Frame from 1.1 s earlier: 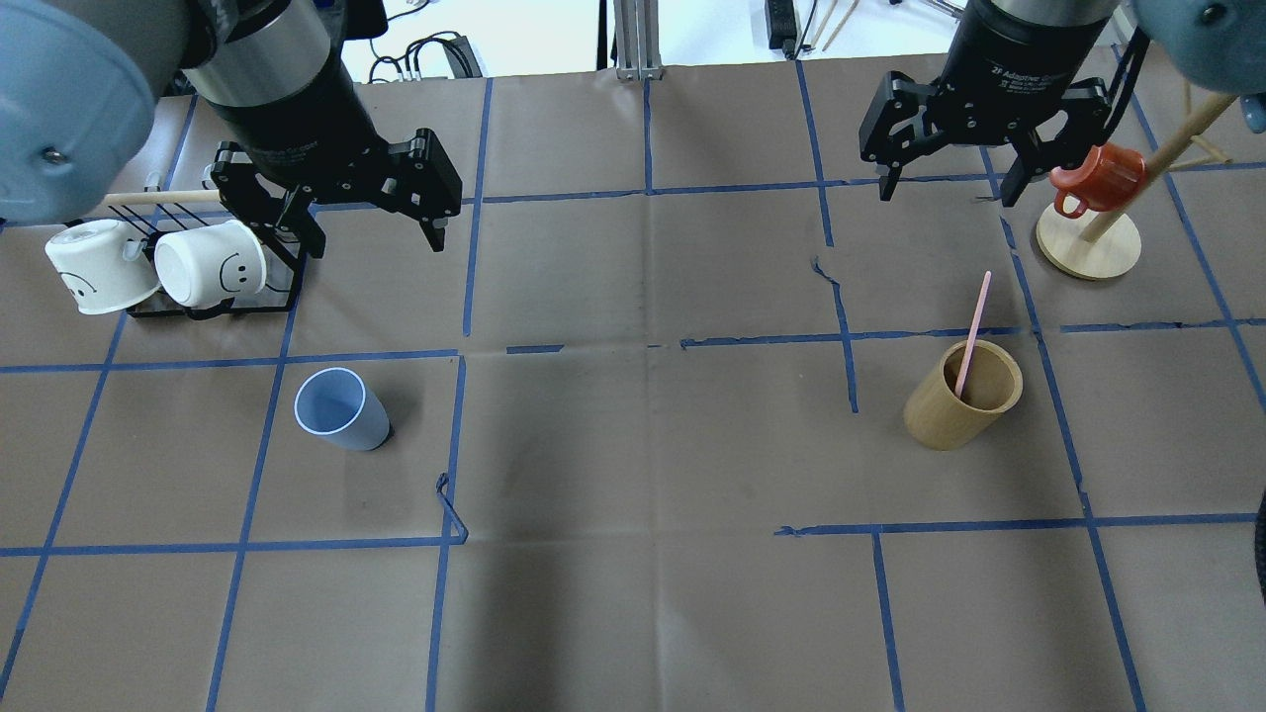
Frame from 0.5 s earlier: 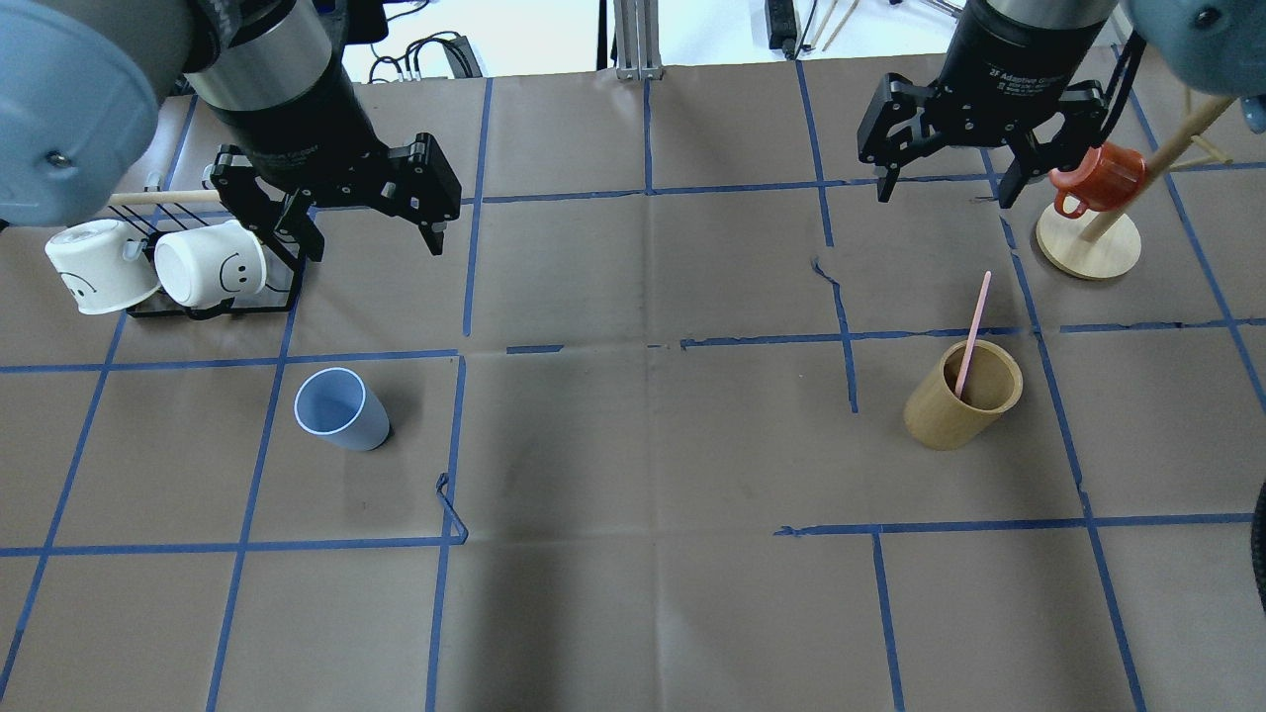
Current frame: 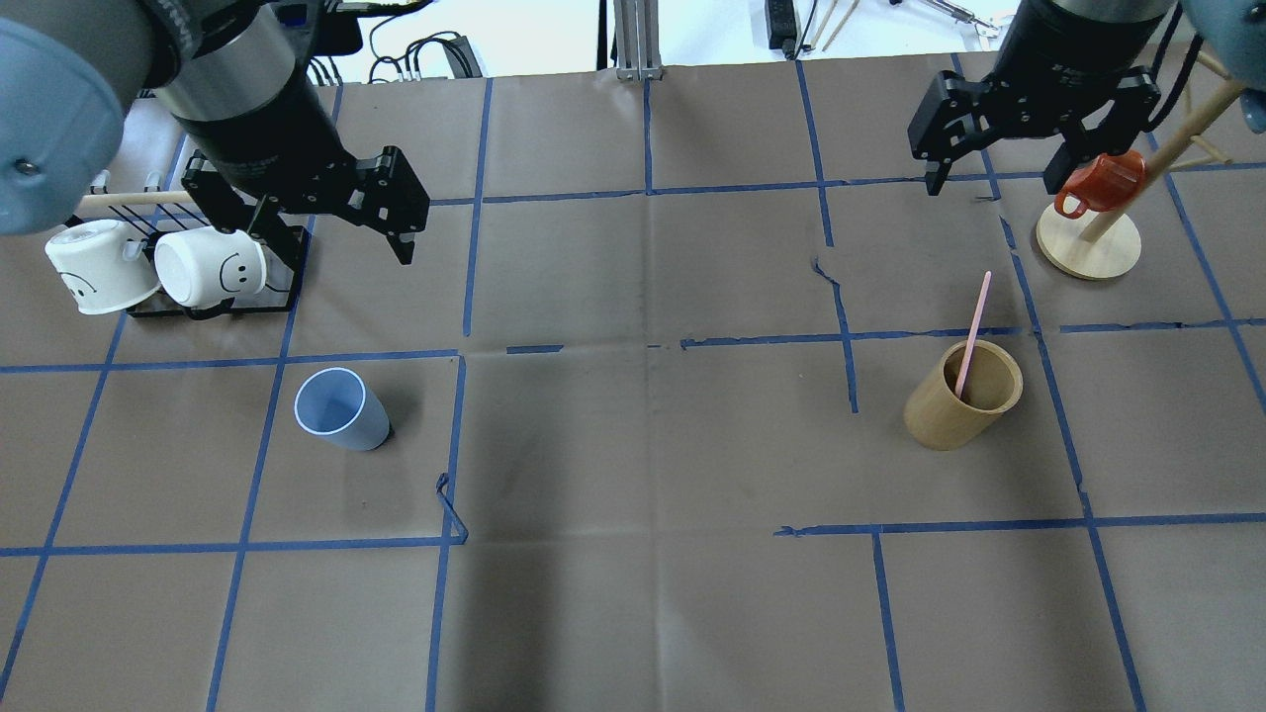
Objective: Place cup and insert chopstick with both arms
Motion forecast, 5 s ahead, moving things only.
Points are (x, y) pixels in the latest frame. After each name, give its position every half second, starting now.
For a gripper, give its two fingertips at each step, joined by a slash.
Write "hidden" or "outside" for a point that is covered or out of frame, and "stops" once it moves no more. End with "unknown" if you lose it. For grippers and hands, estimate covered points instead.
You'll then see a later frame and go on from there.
light blue cup: (342, 409) (342, 409) (342, 409) (372, 399) (436, 376) (501, 353) (577, 336) (655, 324) stops
pink chopstick: (969, 346) (969, 346) (969, 346) (970, 346) (971, 347) (973, 348) (993, 324) (1019, 282) (953, 276) (912, 252) (835, 193)
robot's left gripper: (300, 259)/(405, 257) (292, 312)/(379, 311) (341, 394)/(414, 394) (362, 408)/(408, 408) (386, 397)/(390, 397) (465, 355)/(470, 354) (639, 306)/(643, 304) (673, 306)/(677, 304) (657, 310)/(692, 295) (591, 260)/(672, 232) (393, 224)/(496, 208)
robot's right gripper: (936, 188)/(1045, 188) (984, 206)/(1084, 202) (947, 254)/(1035, 251) (933, 290)/(1018, 288) (946, 297)/(1003, 296) (974, 292)/(980, 292) (1008, 240)/(1014, 240) (1032, 181)/(1039, 181) (956, 177)/(963, 177) (938, 154)/(945, 154) (831, 89)/(837, 90)

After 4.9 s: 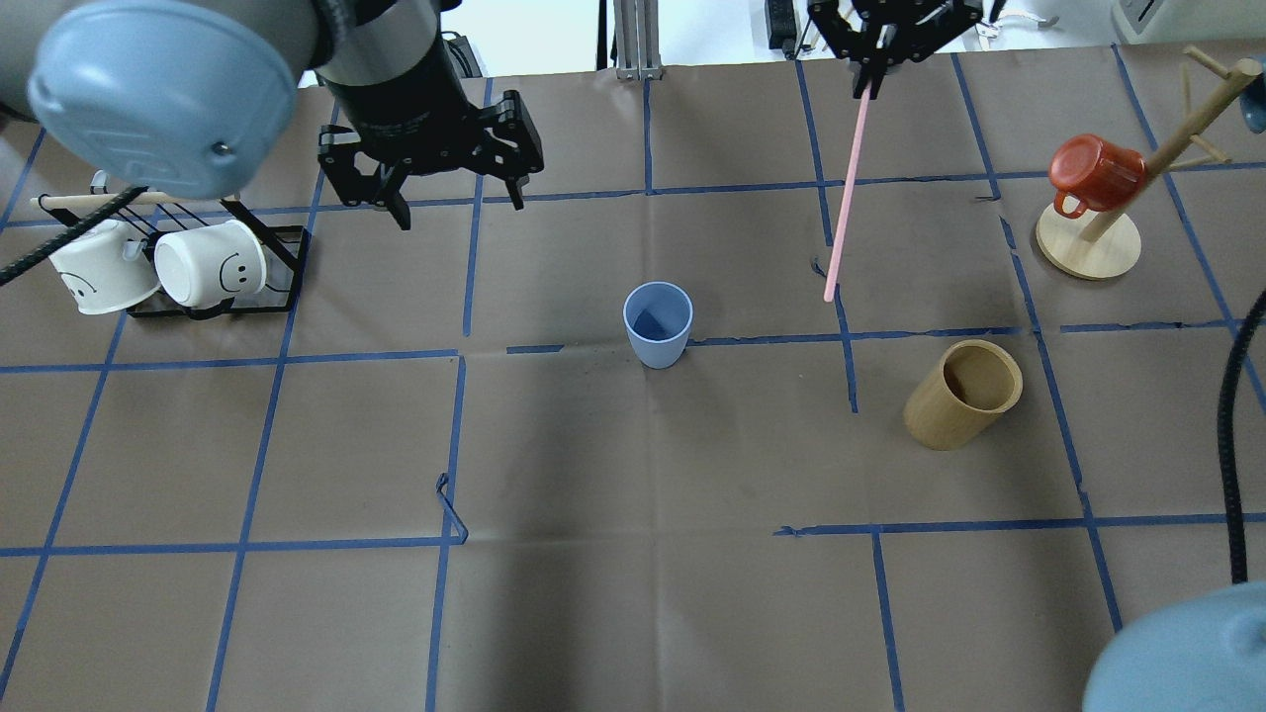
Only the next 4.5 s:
pink chopstick: (849, 190) (776, 208) (703, 226) (663, 245) (665, 267) stops
robot's left gripper: (420, 222)/(521, 203) (334, 239)/(438, 234) (307, 254)/(412, 253) (300, 250)/(406, 250) (299, 258)/(405, 259) (299, 252)/(405, 252) stops
robot's right gripper: (862, 94)/(869, 95) (700, 104)/(706, 105) (669, 138)/(674, 139) (674, 177)/(679, 178) (672, 196)/(682, 197) (659, 151)/(723, 160) (763, 128)/(861, 135) (889, 168)/(1002, 168) (893, 196)/(1003, 199) (875, 203)/(983, 207)

